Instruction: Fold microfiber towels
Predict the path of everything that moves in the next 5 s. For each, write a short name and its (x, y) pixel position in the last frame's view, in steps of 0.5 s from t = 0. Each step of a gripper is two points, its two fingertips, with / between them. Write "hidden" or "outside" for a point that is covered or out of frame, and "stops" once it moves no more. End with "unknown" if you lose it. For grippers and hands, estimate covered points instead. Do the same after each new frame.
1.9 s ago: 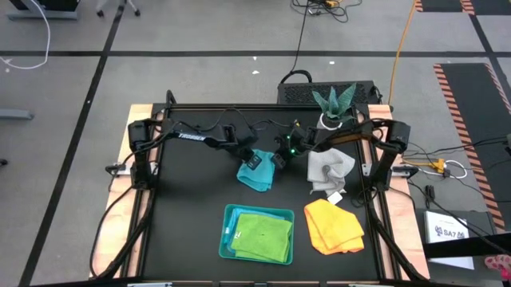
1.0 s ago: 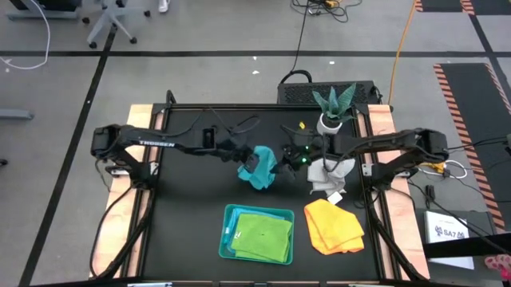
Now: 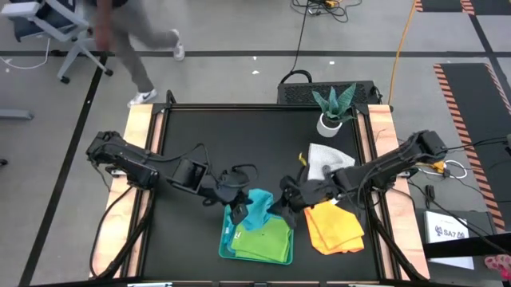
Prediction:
blue microfiber towel: (256, 209) (252, 223) (256, 242) (257, 241) (256, 240) (256, 238) (255, 235) (255, 234) (255, 234) (257, 235) (259, 237)
robot's left gripper: (252, 201)/(252, 201) (247, 218)/(247, 218) (260, 233)/(260, 233) (253, 228)/(253, 228) (254, 222)/(254, 222) (255, 218)/(257, 222) (252, 213)/(253, 217) (243, 203)/(245, 207) (248, 199)/(250, 204) (249, 197)/(250, 201) (246, 205)/(248, 210)
robot's right gripper: (268, 211)/(268, 211) (260, 232)/(260, 232) (270, 250)/(270, 250) (278, 250)/(278, 250) (276, 248)/(276, 248) (277, 238)/(278, 237) (278, 238)/(281, 232) (280, 240)/(283, 235) (278, 231)/(278, 230) stops

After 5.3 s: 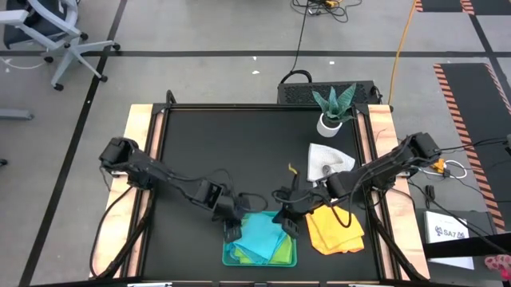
robot's left gripper: (240, 223)/(241, 226) (241, 226)/(242, 229) (240, 226)/(243, 232) (245, 226)/(248, 232) (246, 227)/(249, 233) (245, 221)/(249, 228) (239, 223)/(242, 229) (243, 211)/(246, 217) (248, 209)/(251, 216) (245, 236)/(248, 243) (247, 224)/(250, 232)
robot's right gripper: (273, 222)/(273, 222) (276, 223)/(276, 223) (279, 229)/(279, 229) (282, 225)/(284, 220) (281, 224)/(282, 218) (279, 220)/(281, 214) (278, 217)/(280, 211) (277, 217)/(279, 211) (271, 235)/(271, 235) (271, 233)/(271, 233) (282, 210)/(282, 210)

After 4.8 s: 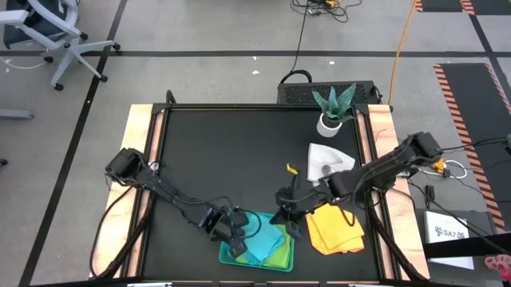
robot's left gripper: (240, 232)/(243, 239) (248, 183)/(251, 191) (243, 150)/(247, 158) (241, 139)/(246, 146) (239, 134)/(245, 140) (239, 134)/(245, 140) (239, 134)/(245, 140) (240, 134)/(245, 140) (257, 145)/(262, 150) (279, 146)/(283, 152) (280, 155)/(284, 161)
robot's right gripper: (271, 223)/(271, 223) (307, 192)/(307, 192) (310, 180)/(310, 179) (312, 185)/(317, 179) (306, 183)/(310, 178) (307, 179)/(311, 174) (307, 178)/(310, 174) (303, 176)/(303, 176) (302, 166)/(302, 166) (308, 167)/(308, 167) (308, 159)/(308, 159)

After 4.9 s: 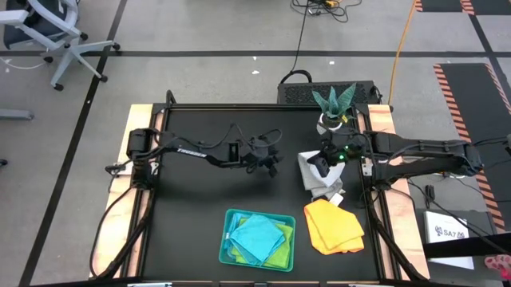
light gray microfiber towel: (322, 173) (322, 173) (320, 173) (305, 169) (294, 167) (294, 167) (293, 167) (293, 167) (292, 167) (286, 167) (272, 155)
robot's left gripper: (280, 152)/(284, 158) (286, 163)/(287, 171) (294, 179)/(293, 187) (292, 184)/(291, 191) (292, 179)/(292, 187) (293, 187)/(292, 195) (296, 193)/(296, 200) (296, 186)/(295, 194) (295, 193)/(295, 193) (277, 172)/(277, 172) (235, 134)/(235, 134)
robot's right gripper: (308, 161)/(308, 161) (308, 155)/(308, 155) (308, 153)/(308, 153) (279, 145)/(279, 145) (275, 144)/(275, 144) (275, 140)/(275, 140) (275, 139)/(275, 139) (275, 139)/(275, 139) (275, 139)/(275, 139) (275, 139)/(275, 139) (289, 136)/(289, 136)

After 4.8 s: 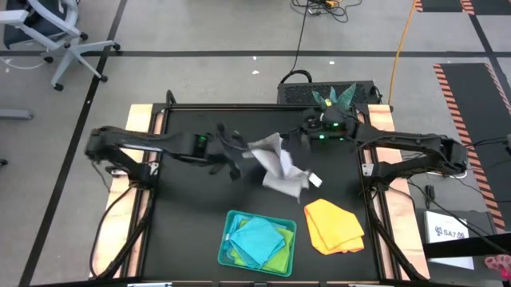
light gray microfiber towel: (279, 164) (263, 142) (247, 120) (245, 118) (249, 161) (236, 170) (218, 170) (213, 170) stops
robot's left gripper: (247, 148)/(247, 148) (225, 134)/(225, 134) (189, 85)/(189, 85) (194, 93)/(194, 93) (206, 124)/(206, 124) (187, 126)/(187, 126) (179, 127)/(179, 127) (178, 132)/(178, 132) (177, 131)/(178, 132) (169, 118)/(171, 119) (174, 120)/(176, 121)
robot's right gripper: (281, 135)/(281, 135) (290, 150)/(290, 150) (301, 72)/(301, 72) (286, 102)/(286, 102) (293, 127)/(293, 127) (286, 130)/(286, 130) (277, 122)/(277, 122) (265, 134)/(265, 134) (267, 156)/(267, 156) (257, 162)/(257, 162) (258, 182)/(258, 182)

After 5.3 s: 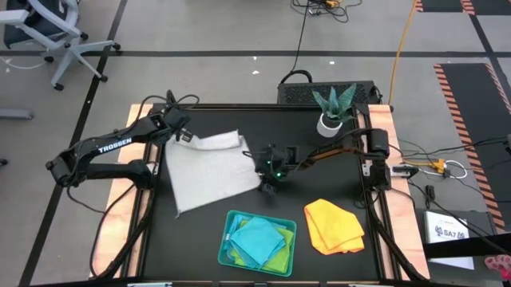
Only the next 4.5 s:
light gray microfiber towel: (211, 170) (211, 169) (212, 169) (213, 170) (240, 168) (262, 166) stops
robot's left gripper: (175, 120)/(177, 121) (176, 121)/(178, 122) (177, 121)/(179, 123) (177, 122)/(179, 123) (180, 124)/(182, 125) (219, 113)/(220, 115) (255, 123)/(255, 124) (266, 137)/(266, 137) (266, 136)/(266, 136) (262, 139)/(262, 139)
robot's right gripper: (258, 188)/(258, 188) (267, 182)/(267, 182) (254, 176)/(254, 176) (253, 179)/(253, 179) (288, 173)/(288, 173) (293, 162)/(293, 162) (289, 162)/(289, 162) stops

